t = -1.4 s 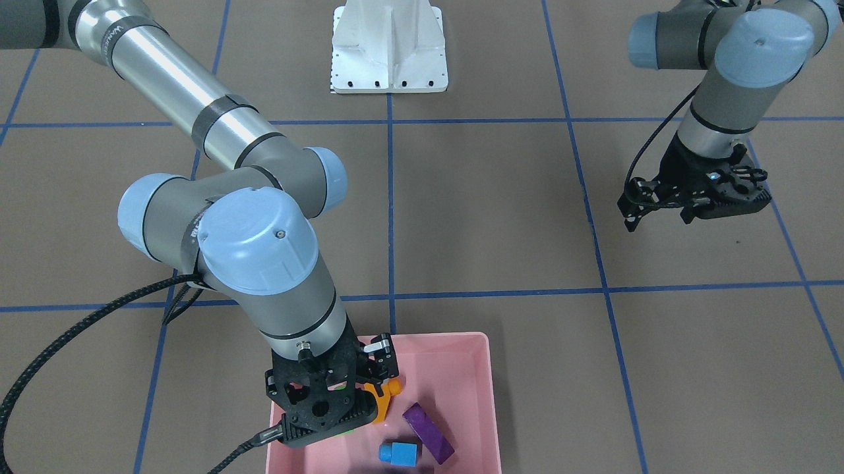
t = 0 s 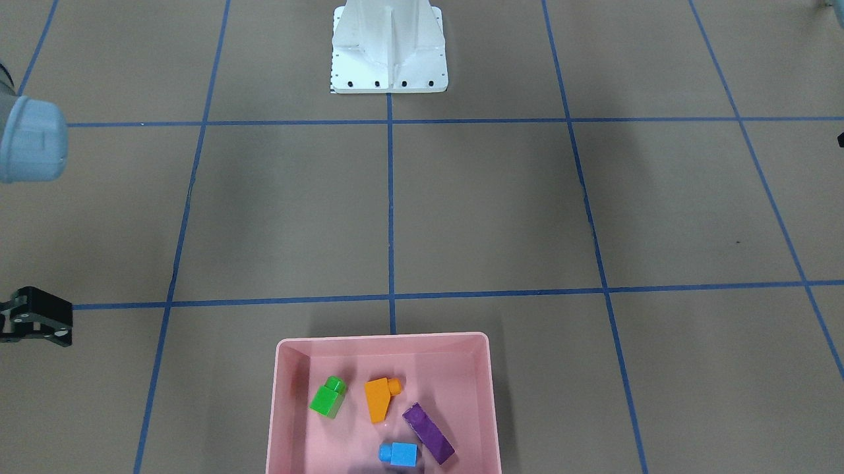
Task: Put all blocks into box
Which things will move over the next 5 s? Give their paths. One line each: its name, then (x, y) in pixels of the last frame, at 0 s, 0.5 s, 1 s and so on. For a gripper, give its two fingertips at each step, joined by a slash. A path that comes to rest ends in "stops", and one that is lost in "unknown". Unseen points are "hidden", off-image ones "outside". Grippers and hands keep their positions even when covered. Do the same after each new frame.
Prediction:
robot's left gripper: outside/(843, 145) outside outside outside outside stops
robot's right gripper: (73, 340)/outside outside outside outside outside outside outside outside stops

